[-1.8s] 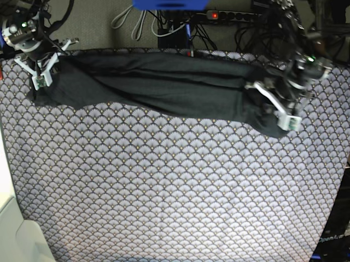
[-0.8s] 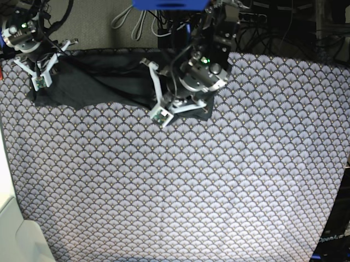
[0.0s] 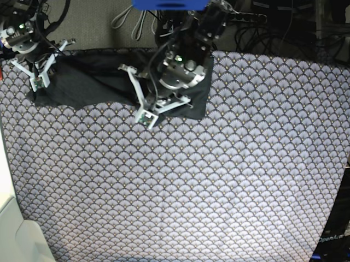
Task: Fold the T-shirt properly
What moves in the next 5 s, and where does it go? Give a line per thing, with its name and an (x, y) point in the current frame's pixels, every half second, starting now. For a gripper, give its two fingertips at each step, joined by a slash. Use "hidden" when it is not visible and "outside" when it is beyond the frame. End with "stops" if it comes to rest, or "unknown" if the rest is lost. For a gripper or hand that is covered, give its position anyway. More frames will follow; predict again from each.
robot's left gripper: (144, 101)/(141, 100) (134, 97)/(131, 95) (147, 107)/(116, 90) (160, 107)/(128, 91) (159, 104)/(157, 104) (136, 72)/(136, 71) (166, 96)/(165, 96) (196, 94)/(194, 93) (207, 96)/(188, 88) stops
robot's right gripper: (55, 69)/(54, 69) (55, 69)/(54, 69) (55, 68)/(54, 69) (55, 68)/(54, 68) (55, 68)/(54, 68) (55, 68)/(54, 68) (55, 68)/(54, 68) (53, 70)/(44, 73) (38, 72)/(19, 77) (38, 82)/(17, 87) (45, 78)/(26, 82)

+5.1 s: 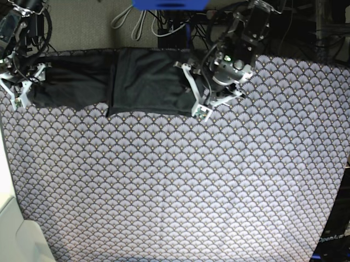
robot's left gripper: (207, 99)/(189, 90) (210, 100)/(191, 91) (255, 106)/(236, 102) (261, 102)/(241, 99) stops
robot's right gripper: (44, 78)/(25, 81) (47, 80)/(29, 84) (41, 81)/(38, 82) (40, 77)/(38, 78) (41, 78)/(39, 79) (46, 78)/(36, 81) (39, 84)/(29, 85) (40, 83)/(27, 84) (43, 81)/(25, 83) (48, 79)/(31, 80) (48, 80)/(36, 81)

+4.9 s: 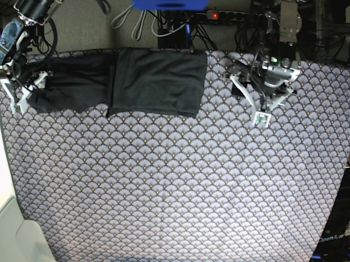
black T-shirt: (121, 81) (121, 81) (127, 82) (137, 83) (141, 84) (150, 84) (157, 83) stops
robot's left gripper: (261, 102)/(241, 99) (261, 102)/(241, 99) (261, 105)/(241, 101) (307, 97)/(288, 98) (333, 92)/(315, 95) (332, 91)/(314, 94) (331, 85)/(313, 88) (333, 81)/(315, 83) stops
robot's right gripper: (49, 80)/(33, 81) (45, 82)/(42, 82) (41, 87)/(38, 88) (76, 80)/(73, 82) (96, 93)/(93, 94) (132, 89)/(130, 91) (162, 83)/(160, 85) (170, 85)/(167, 87) (177, 83)/(171, 88) (182, 84)/(175, 90) (178, 93)/(171, 99)

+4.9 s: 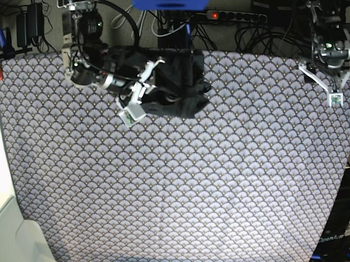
black T-shirt: (158, 82) (159, 82) (160, 82) (160, 82) (160, 82) (160, 82) (159, 82) (153, 81) (148, 80) (147, 80) (147, 90)
robot's left gripper: (333, 80)/(315, 82) (332, 80)/(315, 82) (332, 80)/(315, 82) (322, 80)/(304, 77) (304, 115)/(280, 107) (247, 112)/(223, 100) (211, 111)/(191, 99) (182, 96)/(164, 85) (179, 95)/(162, 86) (174, 93)/(171, 91) (172, 114)/(168, 111)
robot's right gripper: (179, 94)/(172, 100) (198, 84)/(193, 87) (197, 84)/(193, 87) (199, 92)/(194, 96) (149, 102)/(142, 109) (107, 110)/(94, 118) (103, 108)/(90, 116) (103, 107)/(90, 115) (103, 108)/(90, 116) (103, 108)/(90, 116) (92, 113)/(78, 119)

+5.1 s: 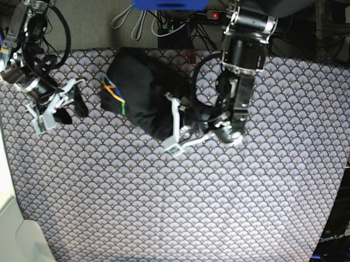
black T-shirt: (148, 92) (144, 101) (131, 107) (123, 110) (125, 111) (127, 113) (127, 114) stops
robot's left gripper: (170, 117)/(166, 114) (165, 137)/(163, 132) (124, 130)/(123, 125) (119, 142)/(119, 137) (122, 142)/(122, 135) (124, 153)/(124, 136) (127, 156)/(128, 140) (134, 163)/(134, 146) (134, 171)/(128, 154) (136, 168)/(129, 151) (206, 178)/(204, 177)
robot's right gripper: (86, 114)/(72, 120) (44, 118)/(30, 120) (25, 112)/(12, 112) (24, 111)/(11, 111) (25, 111)/(11, 111) (25, 111)/(11, 111) (25, 111)/(12, 112) (27, 109)/(14, 109) (26, 111)/(13, 111) (26, 111)/(13, 111) (22, 109)/(9, 109)

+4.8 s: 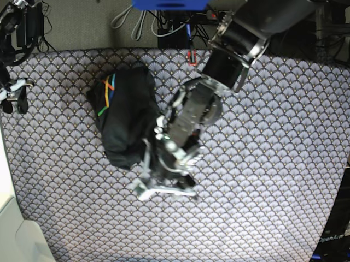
robot's left gripper: (170, 189)/(158, 175) (283, 137)/(283, 136) (321, 85)/(321, 84) (324, 53)/(324, 53) (322, 56)/(322, 56) (322, 57)/(322, 57) (323, 57)/(323, 56) (324, 57)/(324, 56) (329, 52)/(328, 52) (305, 36)/(305, 35) (262, 22)/(262, 21)
robot's right gripper: (26, 111)/(13, 111) (8, 96)/outside (66, 115)/(62, 116) (113, 109)/(110, 110) (128, 96)/(125, 96) (142, 123)/(139, 125) (150, 144)/(147, 145) (162, 156)/(160, 157) (151, 174)/(149, 175) (96, 124)/(94, 125) (38, 83)/(38, 83)

